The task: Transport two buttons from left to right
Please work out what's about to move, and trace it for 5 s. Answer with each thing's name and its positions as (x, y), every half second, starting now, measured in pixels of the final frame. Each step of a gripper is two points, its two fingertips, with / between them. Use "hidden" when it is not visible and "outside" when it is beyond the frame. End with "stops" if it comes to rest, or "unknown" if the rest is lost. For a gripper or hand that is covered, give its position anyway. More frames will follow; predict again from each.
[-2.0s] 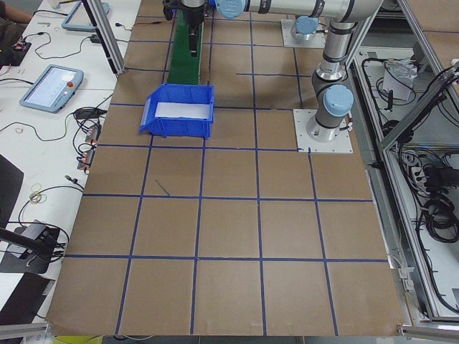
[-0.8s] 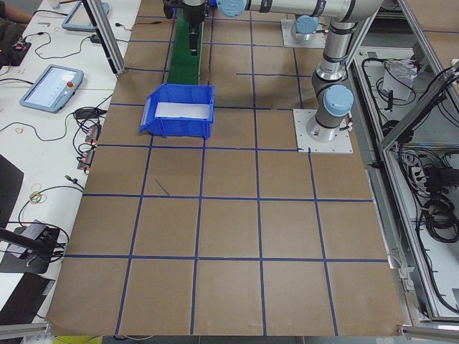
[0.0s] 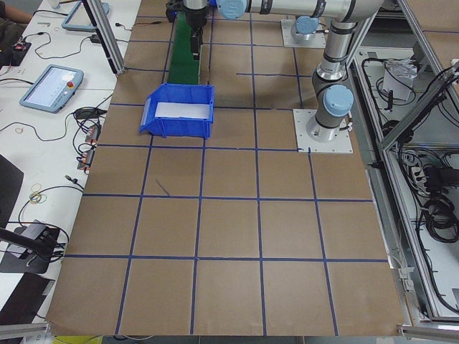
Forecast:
robot's left gripper: (197, 61)/(200, 46) (208, 58)/(212, 45) (209, 52)/(215, 40) (206, 55)/(212, 42) (201, 53)/(207, 41) (202, 52)/(208, 40) (210, 50)/(216, 38) (211, 47)/(218, 35) (207, 54)/(214, 41) (204, 59)/(210, 47) (205, 60)/(208, 48)
robot's right gripper: (198, 11)/(183, 9) (196, 11)/(184, 9) (193, 8)/(187, 8) outside outside outside outside outside outside outside outside

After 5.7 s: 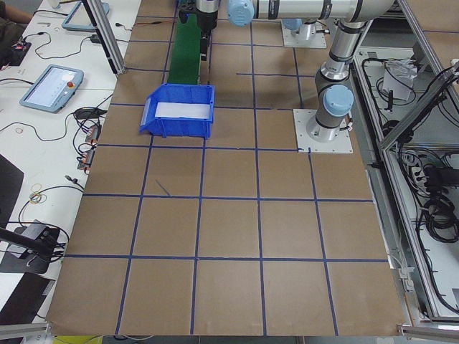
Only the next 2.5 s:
robot's left gripper: (203, 62)/(206, 49) (201, 68)/(204, 55) (200, 72)/(202, 58) stops

